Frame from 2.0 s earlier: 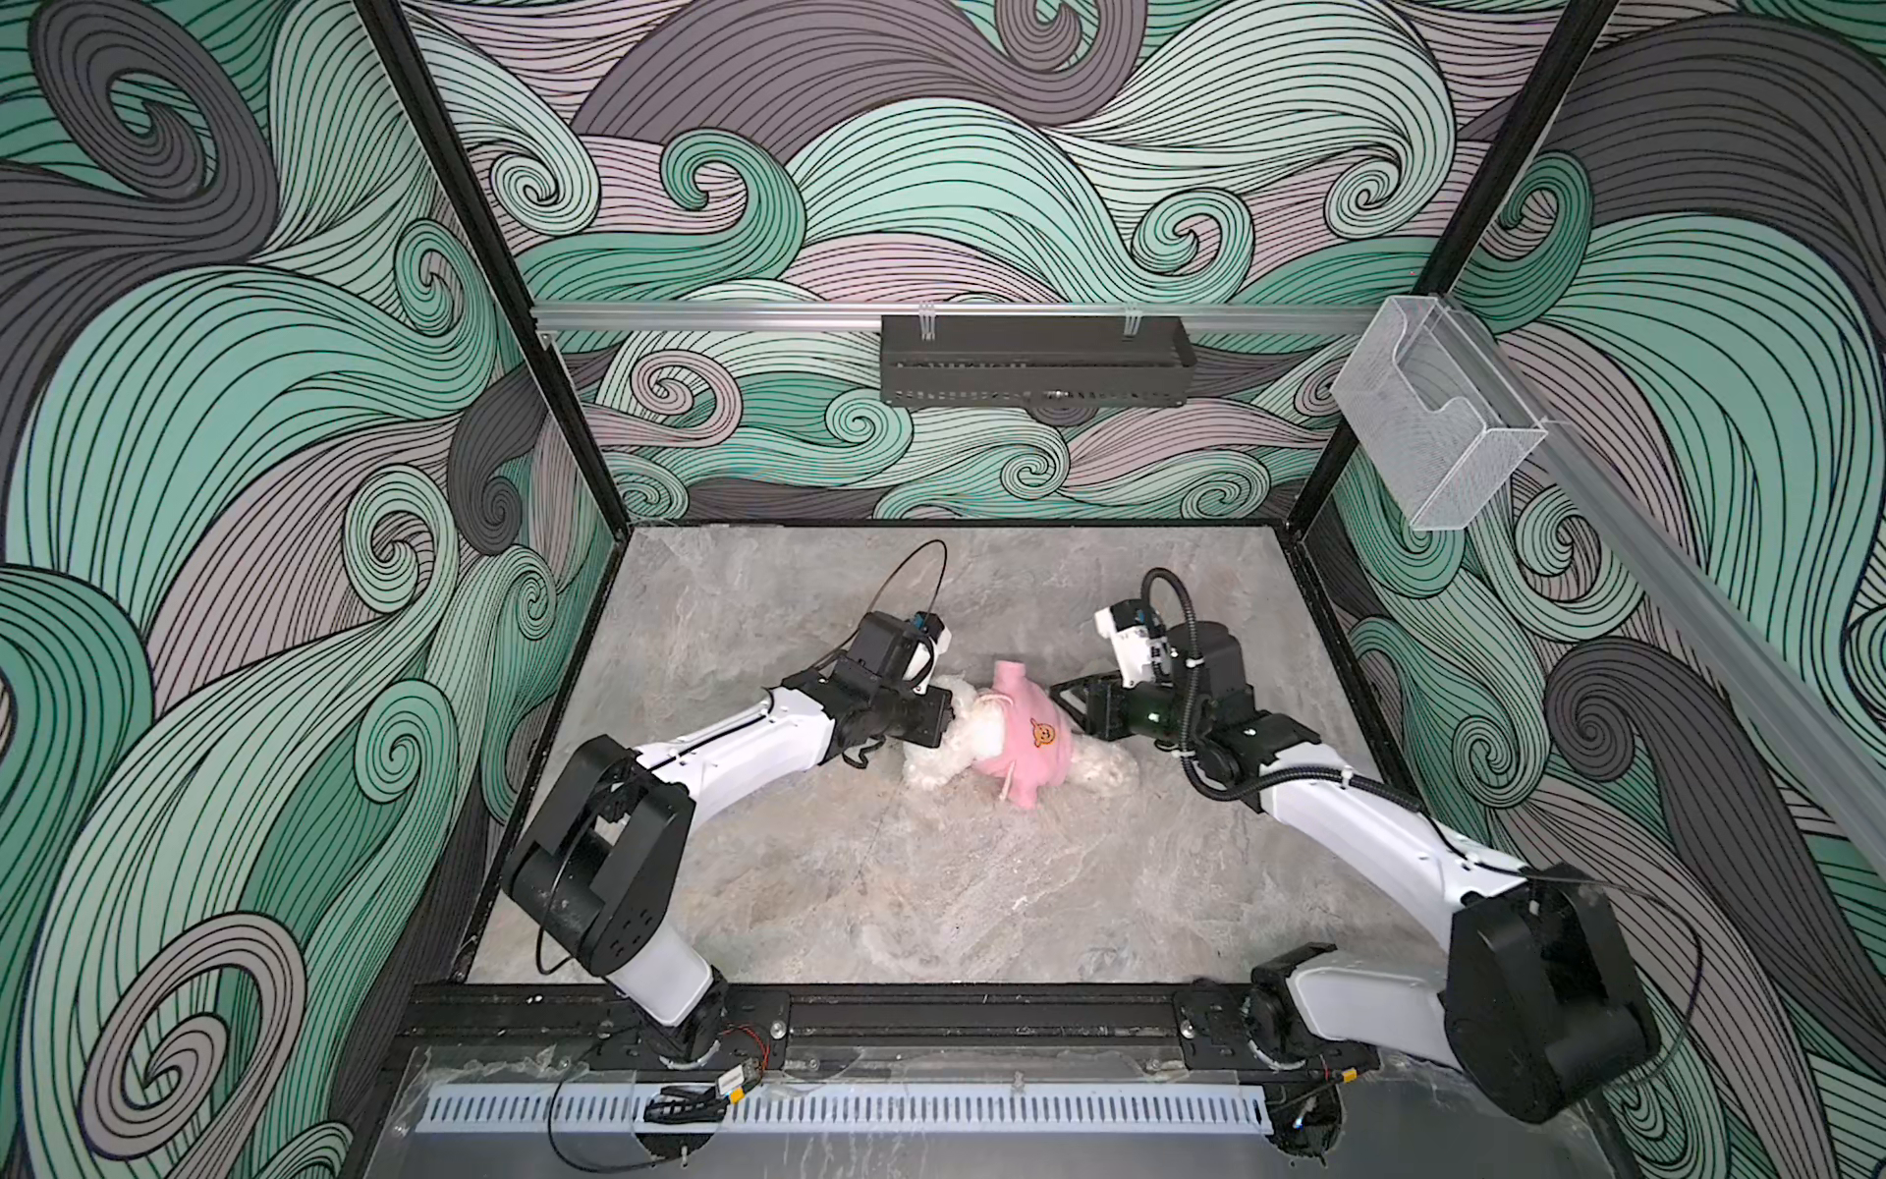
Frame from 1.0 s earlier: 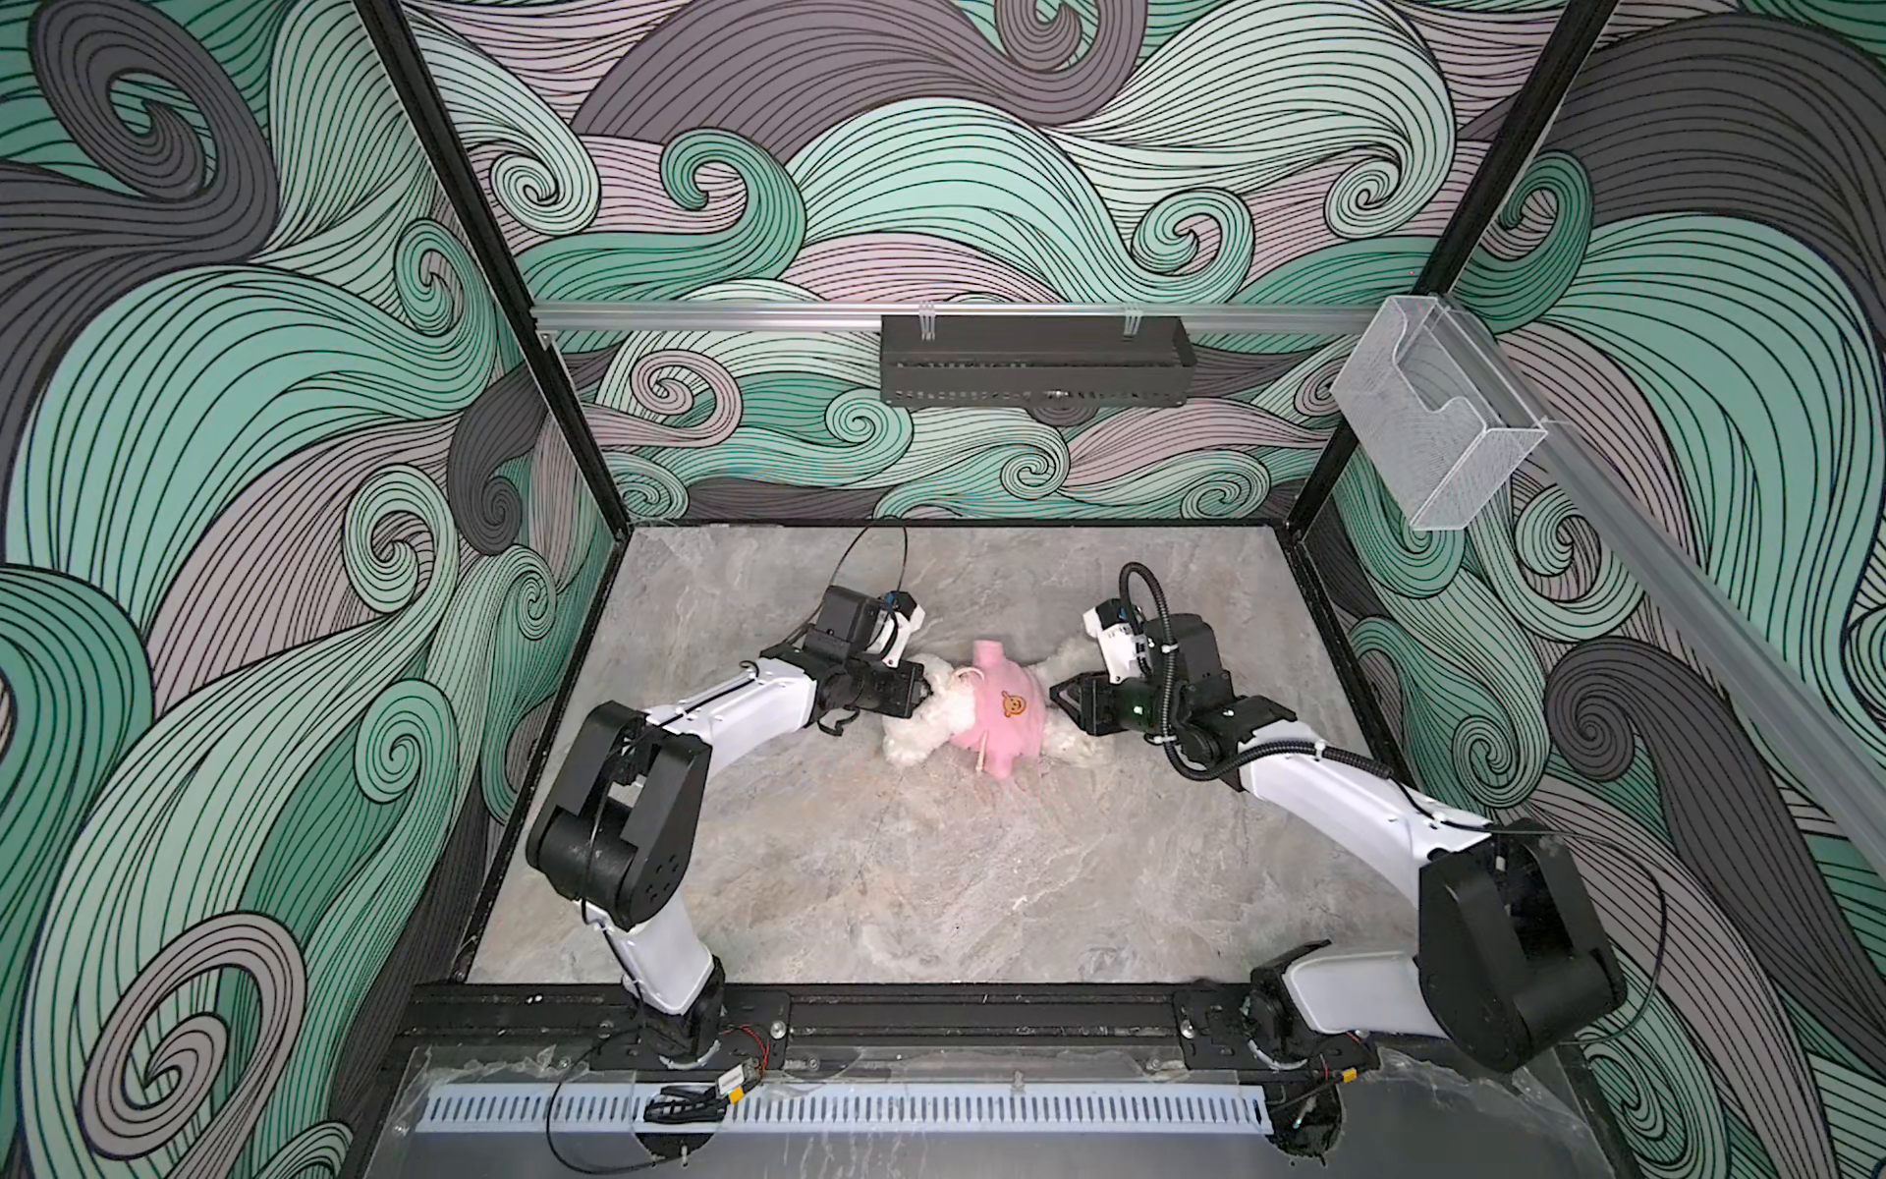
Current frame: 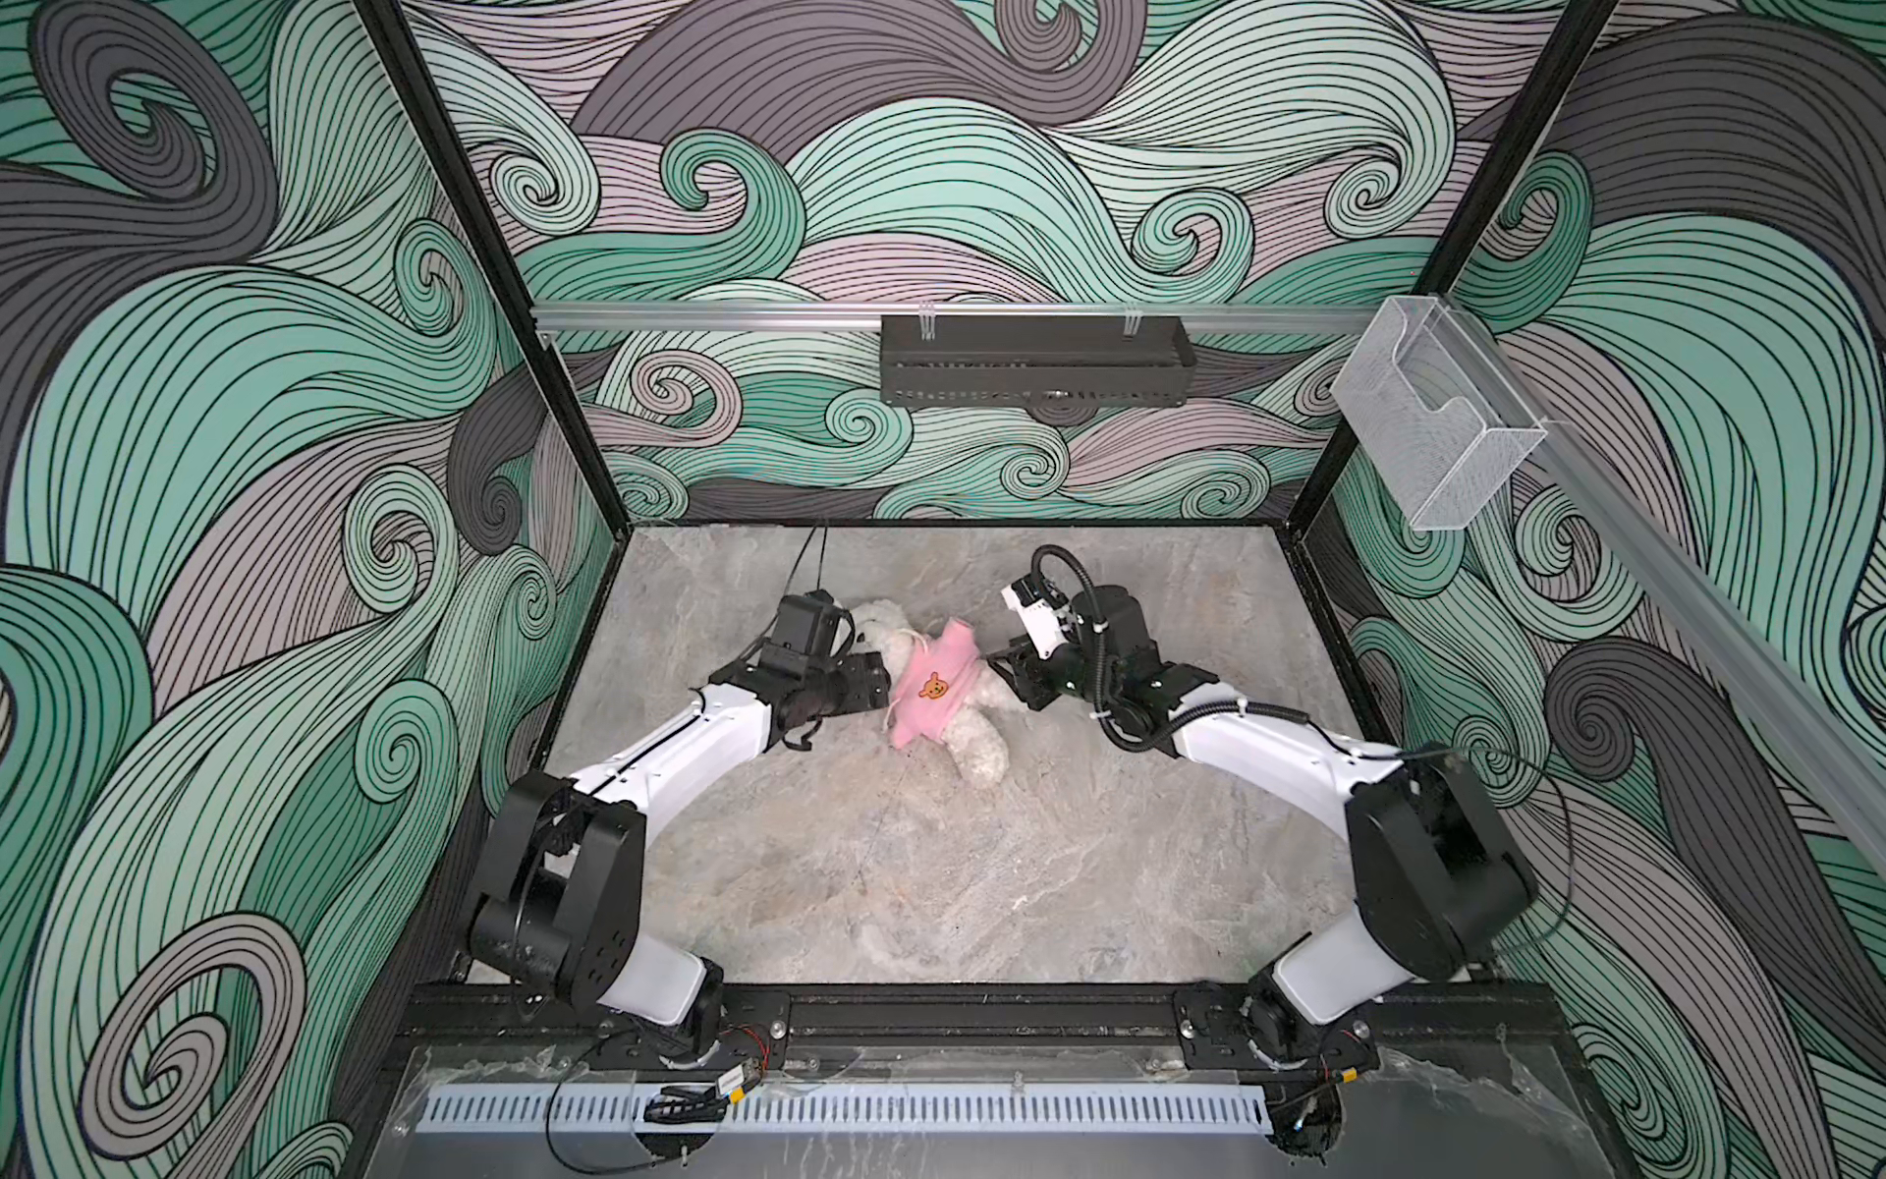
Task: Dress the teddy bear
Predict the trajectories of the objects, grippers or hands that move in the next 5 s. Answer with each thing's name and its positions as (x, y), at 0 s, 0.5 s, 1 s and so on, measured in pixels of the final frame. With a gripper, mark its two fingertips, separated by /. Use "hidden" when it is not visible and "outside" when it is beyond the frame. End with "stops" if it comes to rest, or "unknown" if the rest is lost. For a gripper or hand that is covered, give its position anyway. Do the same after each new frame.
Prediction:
white teddy bear: (937, 684) (955, 677) (955, 672) (958, 672) (961, 669) (964, 675) (971, 680) stops
pink teddy shirt: (934, 684) (958, 677) (955, 669) (952, 672) (955, 667) (961, 672) (969, 669) (981, 676) stops
robot's left gripper: (835, 688)/(888, 678) (904, 672)/(941, 660) (858, 668)/(905, 657) (892, 737)/(929, 722) (865, 735)/(909, 722) (817, 709)/(868, 701) (903, 694)/(927, 696) (939, 689)/(974, 706) (942, 658)/(972, 703) (953, 654)/(974, 693) (935, 647)/(966, 676)
robot's right gripper: (990, 661)/(1010, 647) (1004, 741)/(1019, 730) (959, 691)/(980, 657) (941, 672)/(965, 639) (923, 682)/(945, 650) (956, 675)/(957, 672) (982, 672)/(983, 671) (984, 676)/(985, 675) (979, 694)/(979, 693) stops

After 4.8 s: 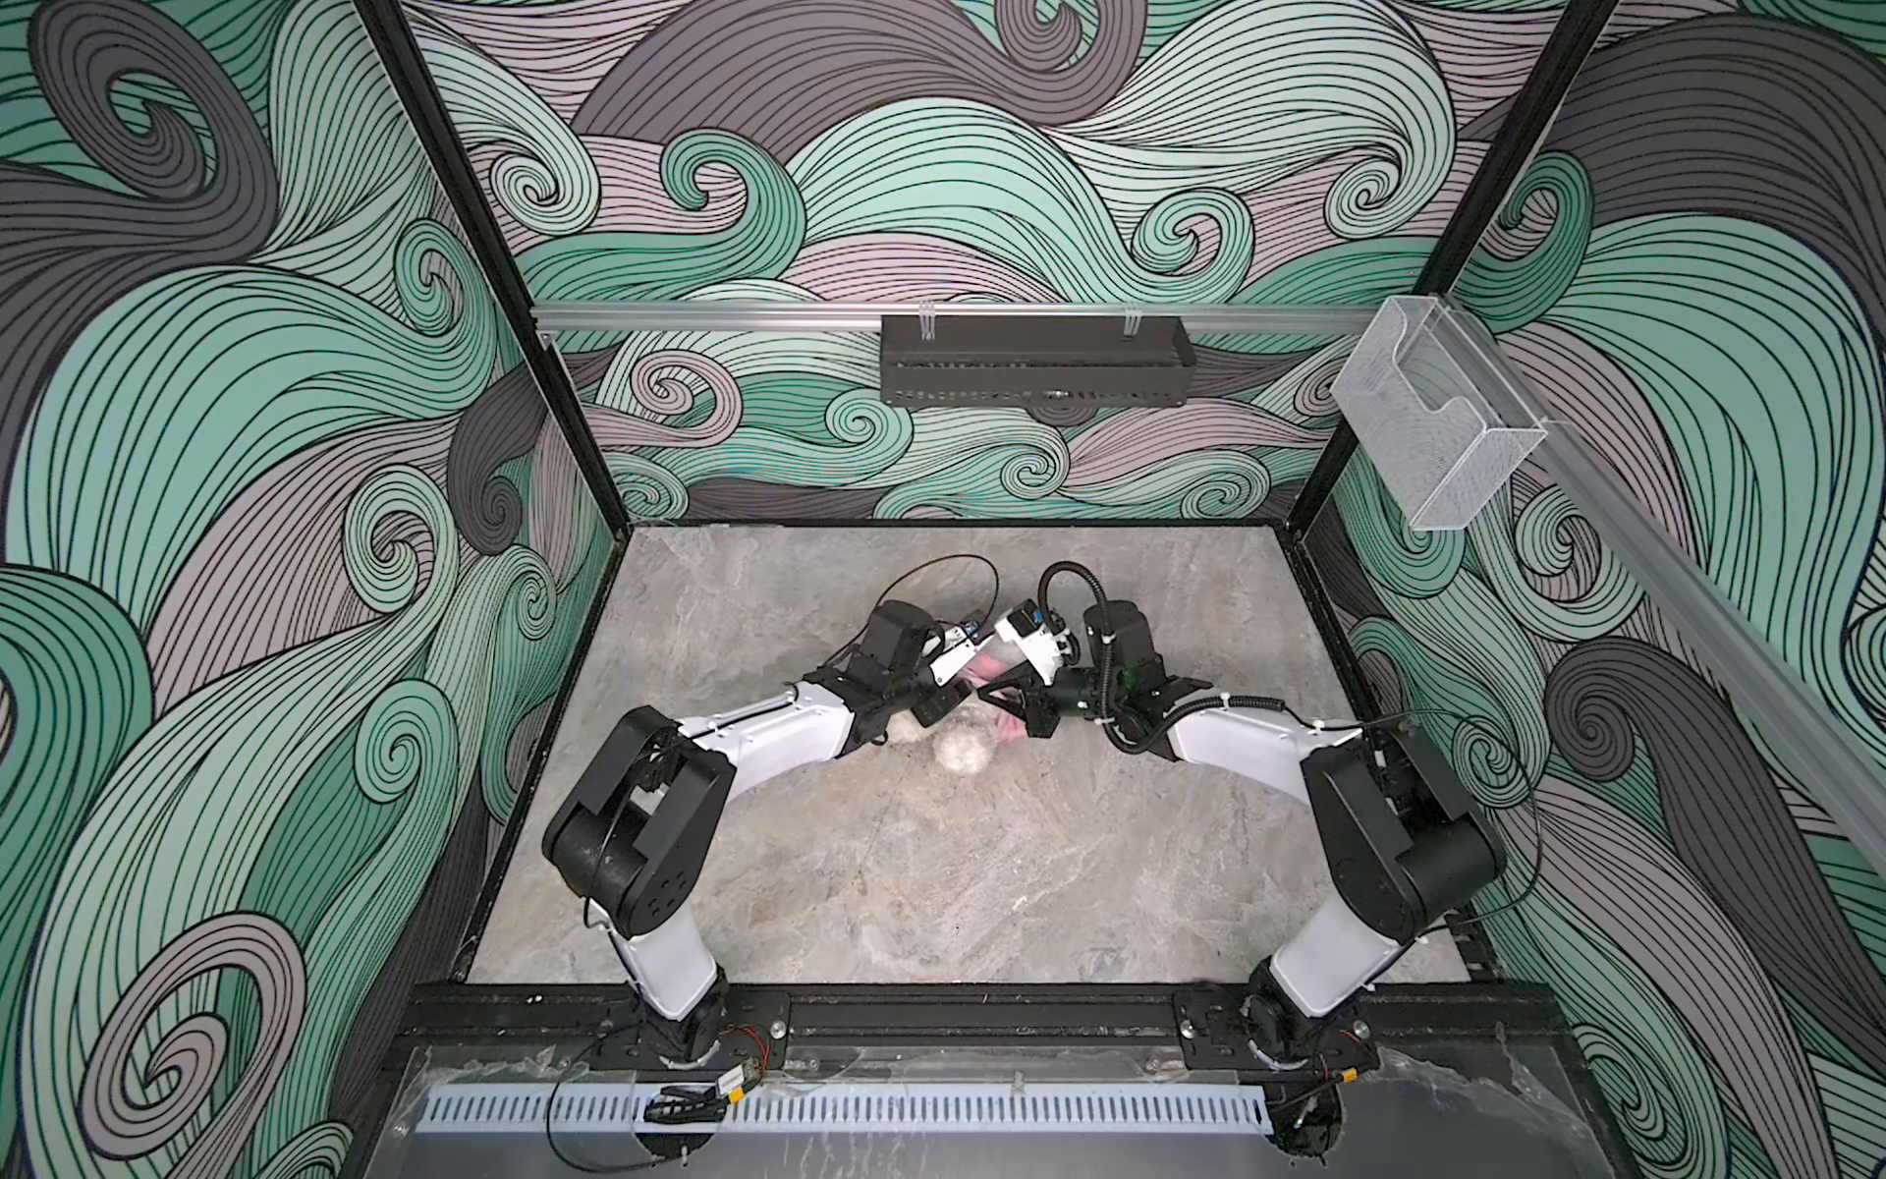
robot's left gripper: (942, 649)/(965, 680) (933, 666)/(964, 680) (938, 707)/(961, 700) (939, 699)/(955, 695) (939, 700)/(956, 697) (904, 691)/(953, 702) (909, 673)/(954, 713) (911, 661)/(949, 698) (914, 657)/(956, 685) (939, 676)/(969, 676) (949, 686)/(969, 677)
robot's right gripper: (979, 694)/(979, 693) (976, 701)/(976, 700) (999, 738)/(1000, 737) (984, 713)/(997, 701) (961, 704)/(977, 686) (967, 698)/(968, 697) (961, 697)/(962, 696) (956, 694)/(956, 693) (959, 700)/(959, 699) (962, 700)/(962, 699) (977, 715)/(978, 715)

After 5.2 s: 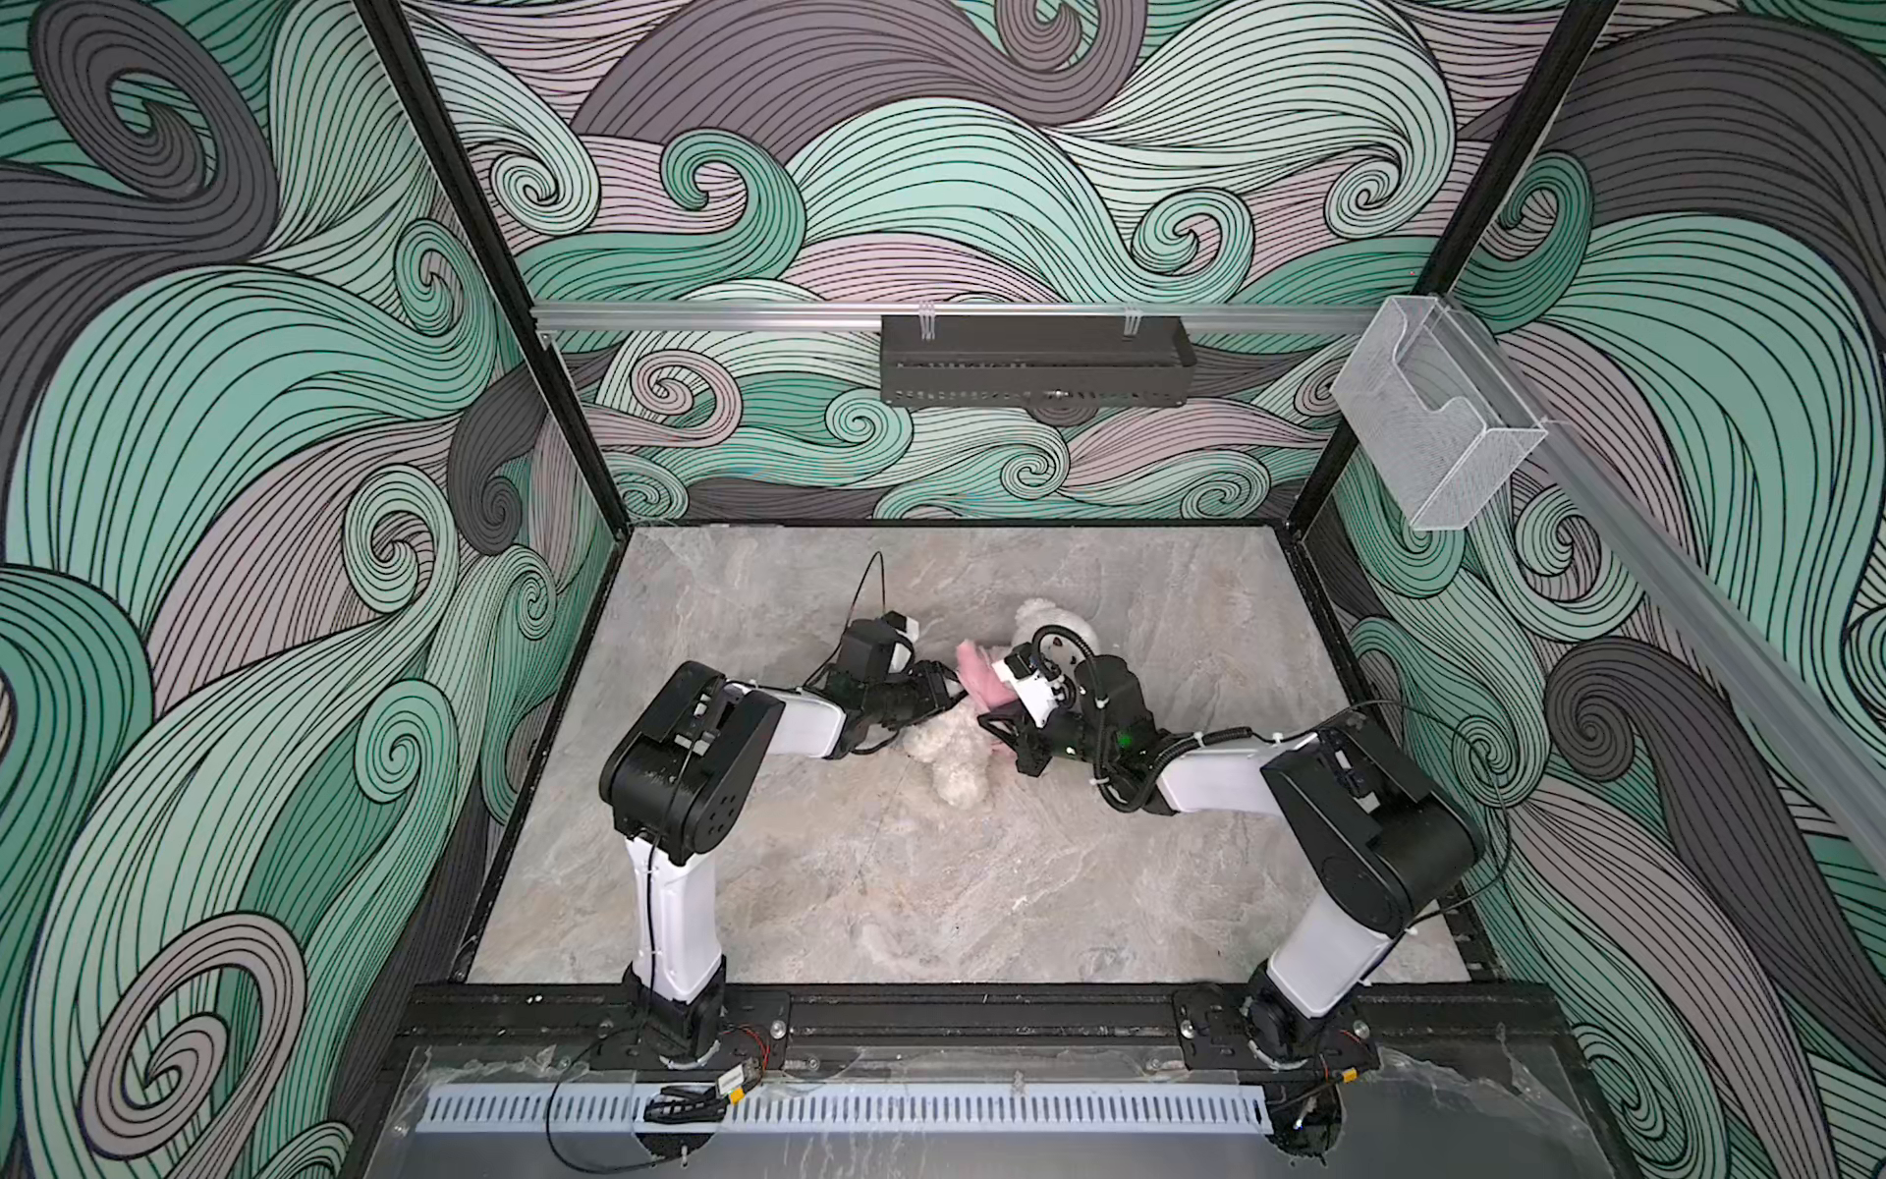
robot's left gripper: (944, 692)/(964, 682) (926, 693)/(958, 676) (926, 692)/(972, 677) (940, 676)/(977, 663) (937, 684)/(961, 671) (916, 698)/(940, 681) (907, 707)/(931, 687) (899, 726)/(946, 706) (959, 767)/(1000, 759) (891, 722)/(946, 726) (826, 722)/(871, 709)
robot's right gripper: (979, 723)/(980, 722) (972, 705)/(973, 704) (963, 694)/(964, 694) (955, 669)/(955, 669) (966, 704)/(967, 704) (960, 719)/(961, 718) (963, 725)/(964, 724) (971, 720)/(974, 717) (996, 724)/(1016, 711) (982, 723)/(1021, 686) (965, 734)/(993, 701)

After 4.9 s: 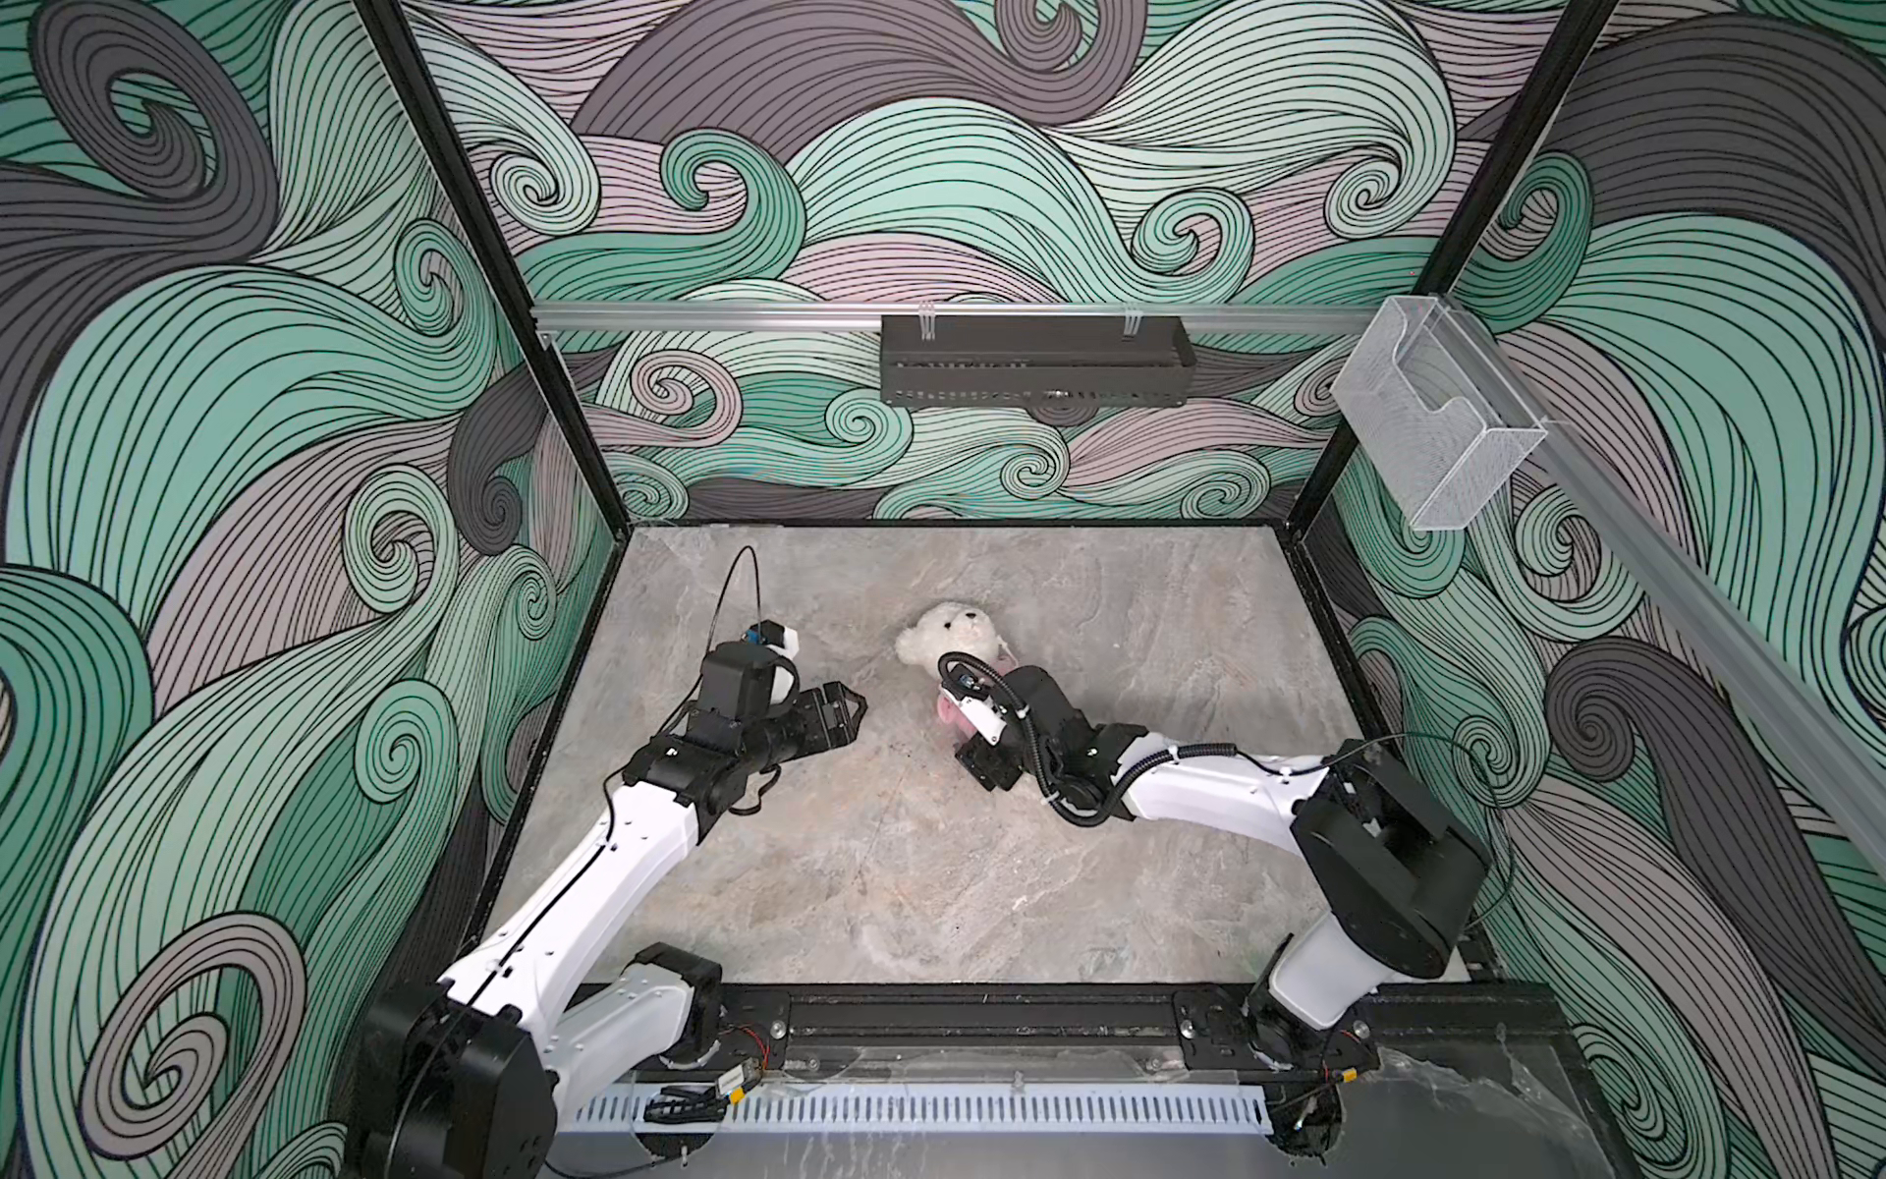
white teddy bear: (978, 690) (991, 685) (1000, 684) (1007, 684) (1013, 684) (1018, 684) (1010, 691) (995, 699) (979, 707) (976, 719) (981, 734)
pink teddy shirt: (975, 704) (990, 697) (1005, 691) (1017, 697) (1022, 699) (1025, 699) (1021, 708) (1002, 717) (981, 725) (979, 735) (990, 746)
robot's left gripper: (814, 717)/(863, 703) (913, 722)/(940, 725) (981, 705)/(990, 711) (984, 687)/(991, 697) (1001, 669)/(1009, 689) (1015, 679)/(1016, 680) (1006, 706)/(1007, 707) (995, 713)/(996, 713) (983, 699)/(984, 700) (941, 704)/(967, 711) (985, 747)/(986, 751)
robot's right gripper: (960, 747)/(995, 704) (1006, 714)/(1009, 711) (1016, 708)/(1019, 706) (1014, 710)/(1017, 708) (1015, 709)/(1017, 707) (1019, 704)/(1021, 703) (1013, 709)/(1049, 679) (1018, 747)/(1052, 696) (988, 752)/(1022, 708) (986, 749)/(991, 742) (987, 758)/(991, 752)

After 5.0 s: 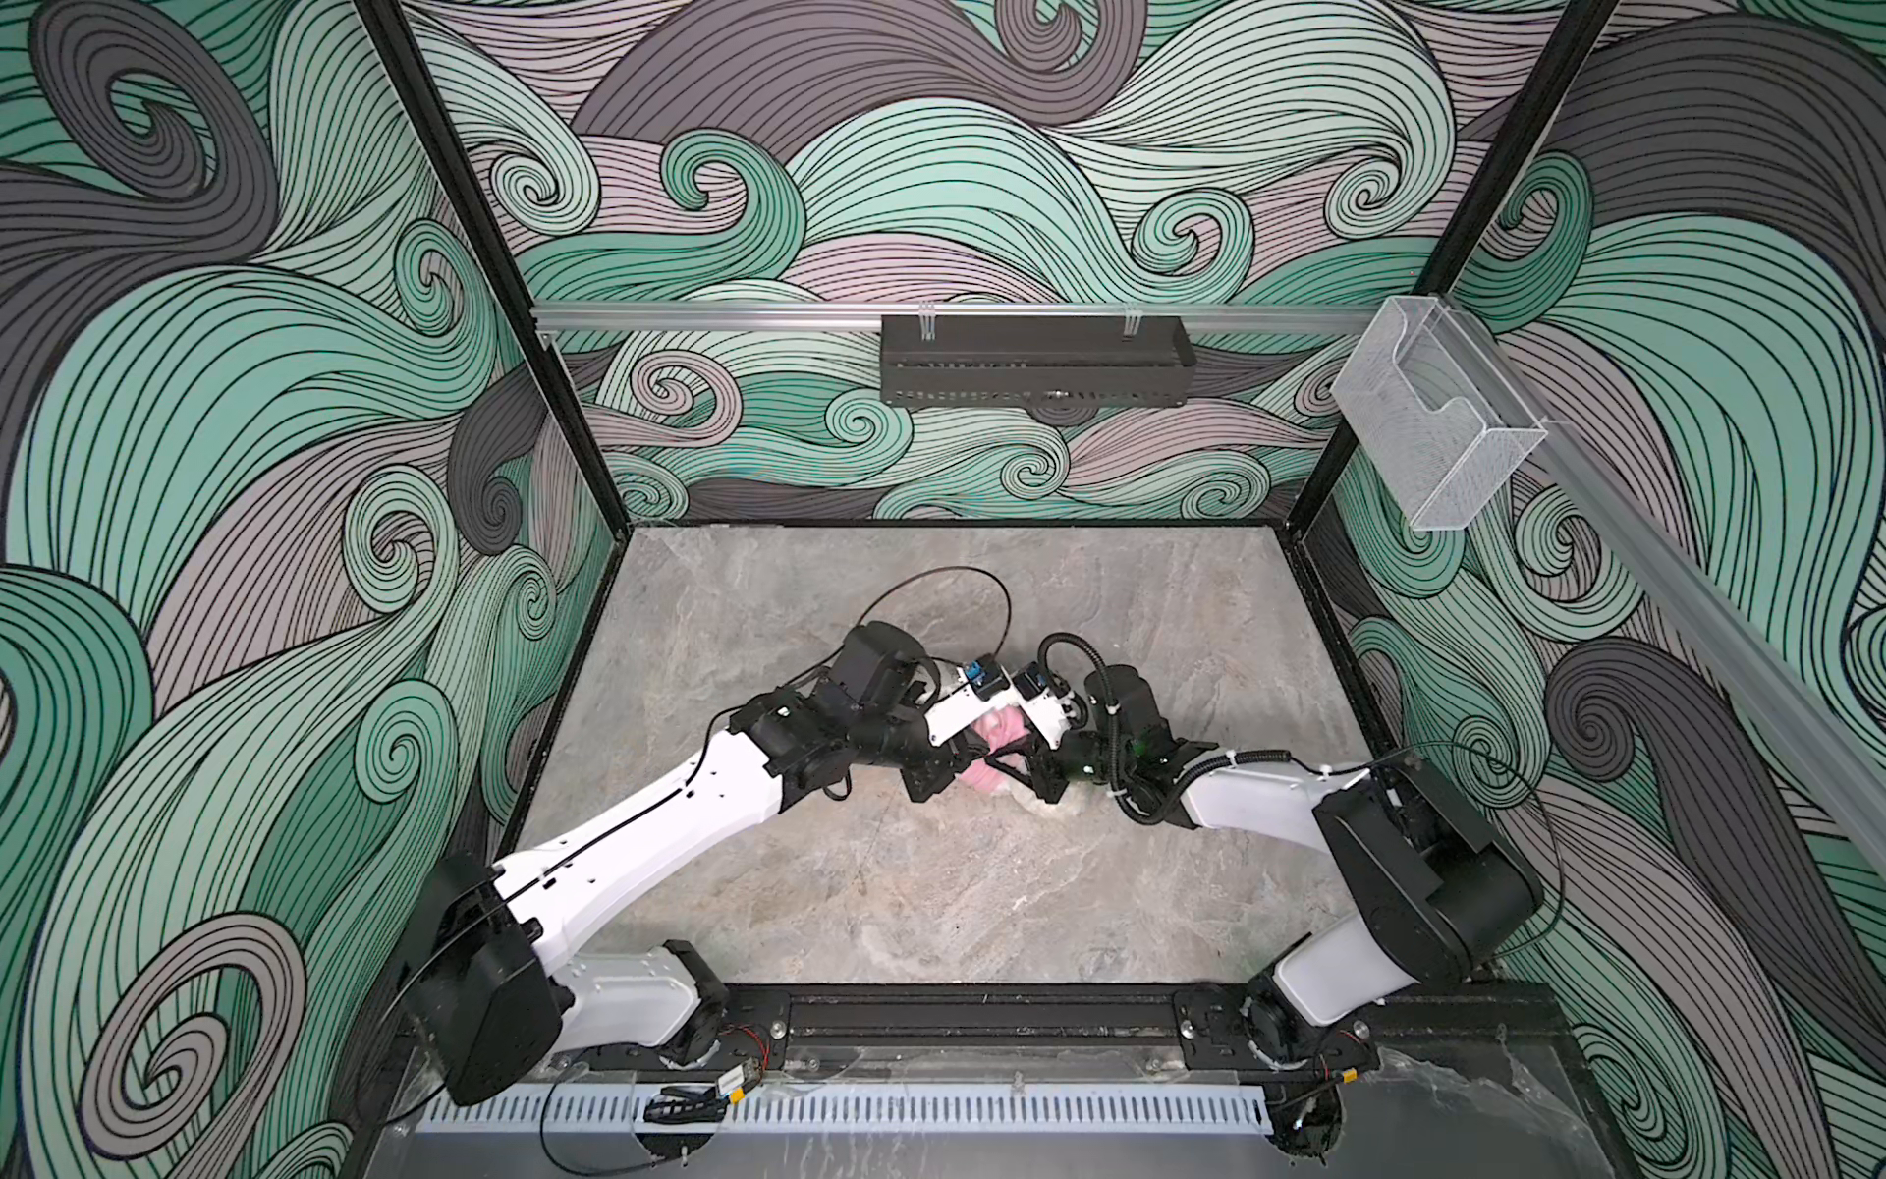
white teddy bear: (981, 734) (978, 734) (975, 734) (975, 734) (975, 731) (981, 729) (986, 731) (994, 725) (1004, 705) (1013, 684) (1016, 681)
pink teddy shirt: (990, 746) (984, 746) (975, 746) (975, 746) (978, 746) (982, 742) (987, 741) (1000, 734) (1016, 714) (1023, 692) (1025, 689)
robot's left gripper: (985, 748)/(987, 751) (992, 724)/(993, 729) (983, 703)/(987, 716) (970, 715)/(972, 729) (979, 708)/(981, 724) (1002, 697)/(1005, 720) (1019, 702)/(1021, 726) (1033, 719)/(1033, 721) (1010, 688)/(1011, 690) (994, 693)/(995, 694) (997, 693)/(1003, 710)
robot's right gripper: (987, 758)/(991, 752) (985, 759)/(990, 752) (987, 756)/(992, 750) (988, 761)/(992, 755) (988, 760)/(992, 754) (987, 752)/(991, 747) (989, 756)/(993, 749) (1001, 751)/(1005, 745) (1020, 723)/(1025, 718) stops

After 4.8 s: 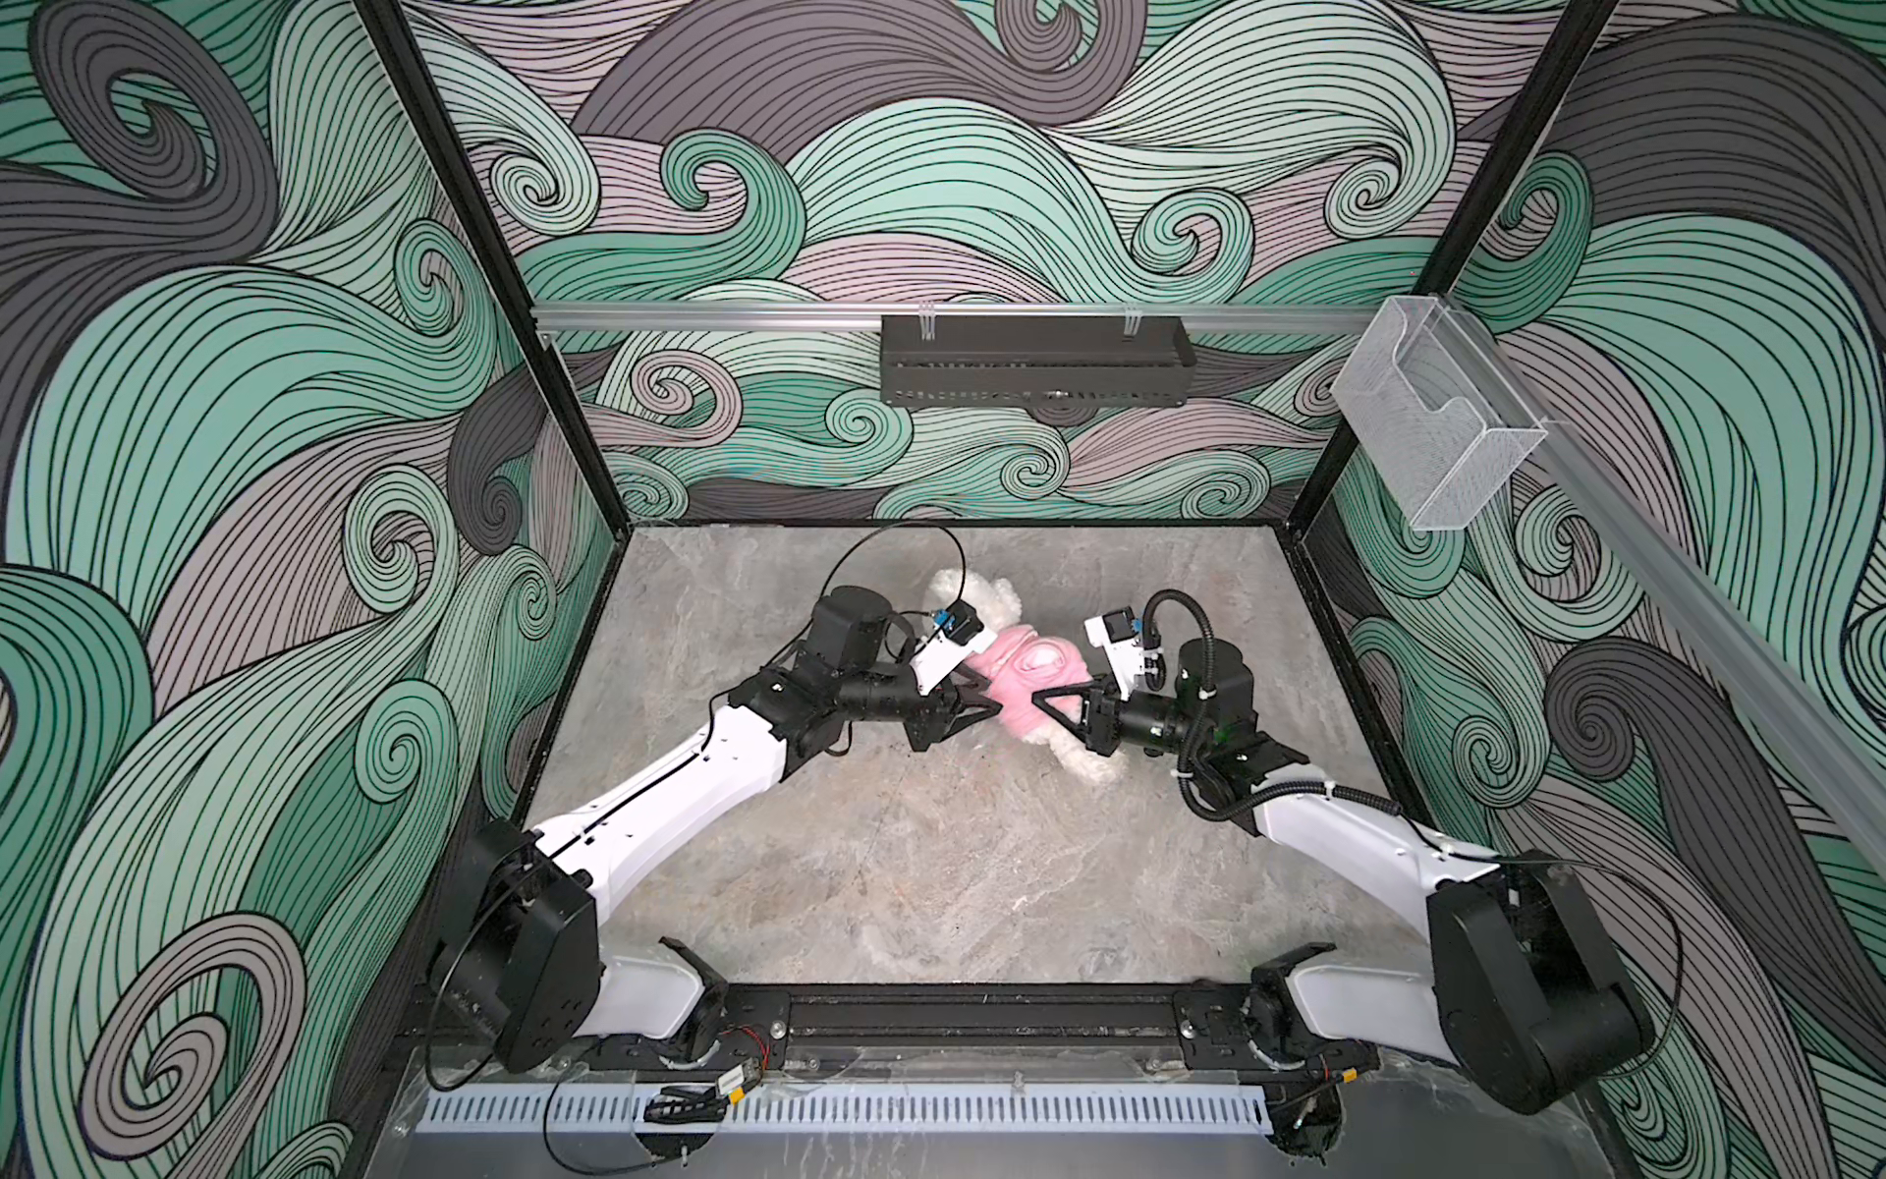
white teddy bear: (1020, 672) (1011, 693) (1004, 711) (1000, 715) (998, 716) (997, 715) (996, 714) (994, 716) (991, 719) (996, 714) (1003, 707)
pink teddy shirt: (1028, 678) (1020, 706) (1012, 728) (1005, 728) (1001, 727) (1000, 726) (999, 725) (998, 725) (996, 725) (1002, 720) (1008, 713)
robot's right gripper: (1033, 697)/(1037, 694) (1012, 723)/(1015, 719) (1009, 728)/(1013, 724) (1009, 732)/(1014, 728) (1009, 729)/(1013, 725) (1008, 728)/(1011, 723) (1008, 729)/(1011, 724) (1002, 724)/(1005, 719) (1004, 736)/(1008, 730) (1013, 743)/(1017, 736) (1023, 720)/(1026, 713)

